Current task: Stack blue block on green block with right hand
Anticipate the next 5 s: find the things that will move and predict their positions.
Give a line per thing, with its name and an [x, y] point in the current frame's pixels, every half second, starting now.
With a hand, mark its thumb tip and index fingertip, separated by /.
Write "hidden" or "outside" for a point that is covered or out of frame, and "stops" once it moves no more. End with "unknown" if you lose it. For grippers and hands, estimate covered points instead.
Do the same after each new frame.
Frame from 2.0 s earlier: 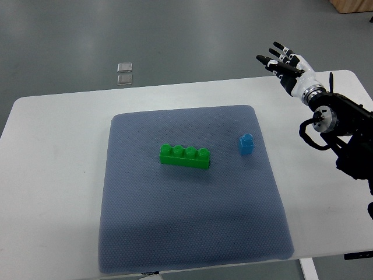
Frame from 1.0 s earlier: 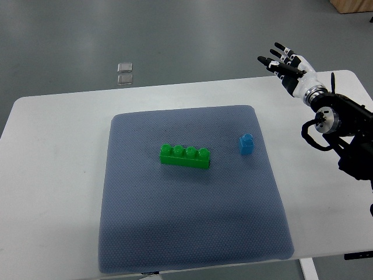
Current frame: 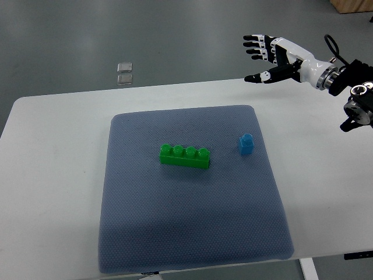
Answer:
blue block: [247, 145] [247, 145] [247, 145] [247, 145] [247, 145] [246, 145] [245, 144] [245, 144] [245, 144] [244, 143] [231, 143]
white and black robot hand: [245, 79]/[244, 38] [252, 113]/[238, 77] [259, 146]/[232, 117] [257, 148]/[233, 125] [254, 150]/[234, 132] [252, 151]/[235, 137] [251, 150]/[235, 138] [250, 148]/[236, 138] [251, 147]/[238, 137] [250, 145]/[238, 137] [238, 144]/[224, 137]

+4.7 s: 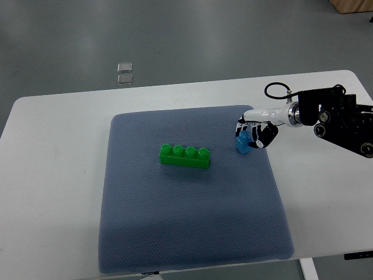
blue block: [244, 143] [224, 143] [204, 142] [184, 142] [186, 146] [189, 147] stops
white and black robot hand: [249, 145]/[237, 136] [230, 144]/[216, 137] [211, 143]/[195, 137] [192, 142]/[174, 138] [194, 146]/[177, 142] [197, 147]/[179, 144] [197, 150]/[180, 147] [196, 151]/[179, 149] [198, 149]/[180, 146] [202, 146]/[182, 142] [220, 124]/[193, 111]

